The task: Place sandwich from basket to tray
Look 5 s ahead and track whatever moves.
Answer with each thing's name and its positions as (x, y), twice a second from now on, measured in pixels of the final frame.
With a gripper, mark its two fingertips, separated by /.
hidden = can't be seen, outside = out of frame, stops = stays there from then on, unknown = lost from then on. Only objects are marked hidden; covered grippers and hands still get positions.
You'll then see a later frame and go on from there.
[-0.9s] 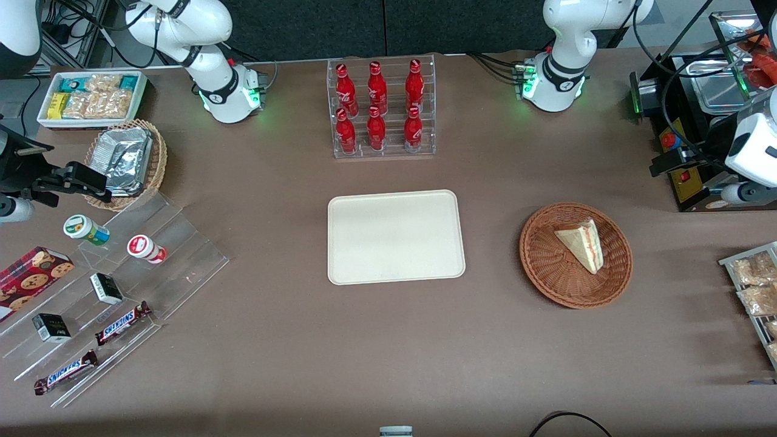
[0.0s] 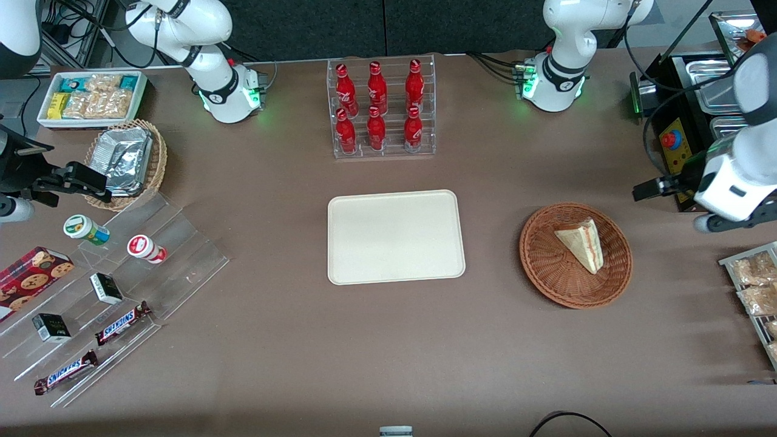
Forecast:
triangular sandwich: (583, 243) (583, 243) (583, 243) (583, 243) (583, 243) (583, 243) (583, 243) (584, 243) (584, 243) (548, 238) (492, 230)
gripper: (636, 196)/(678, 187) (617, 220)/(653, 210) (607, 232)/(639, 216) (592, 246)/(620, 227) (585, 246)/(610, 227) (581, 246)/(605, 226) (577, 242)/(599, 222) (580, 237)/(590, 226) (584, 234)/(588, 230) (553, 224)/(558, 222) (491, 212)/(497, 211)

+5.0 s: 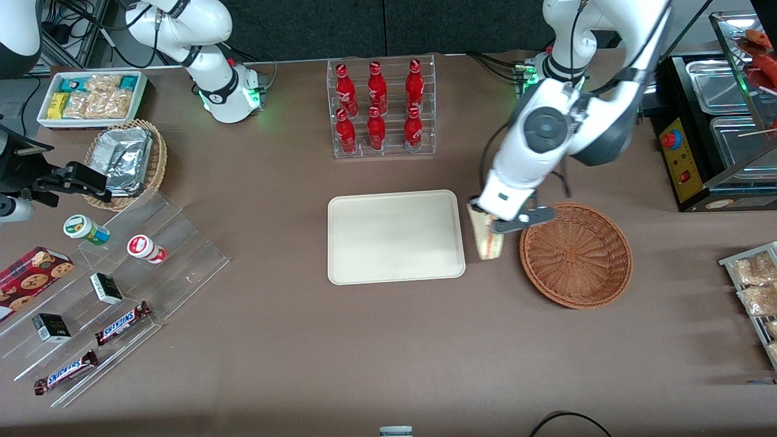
triangular sandwich: (487, 229) (437, 234) (420, 233) (405, 231) stops
gripper: (485, 212)/(491, 211) (437, 215)/(443, 214) (407, 217)/(412, 217) (401, 217)/(406, 216) (400, 217)/(405, 216) (400, 218)/(405, 217) (388, 221)/(414, 216) (387, 230)/(420, 222) (418, 242)/(453, 232) (469, 241)/(505, 233) (527, 228)/(566, 223)

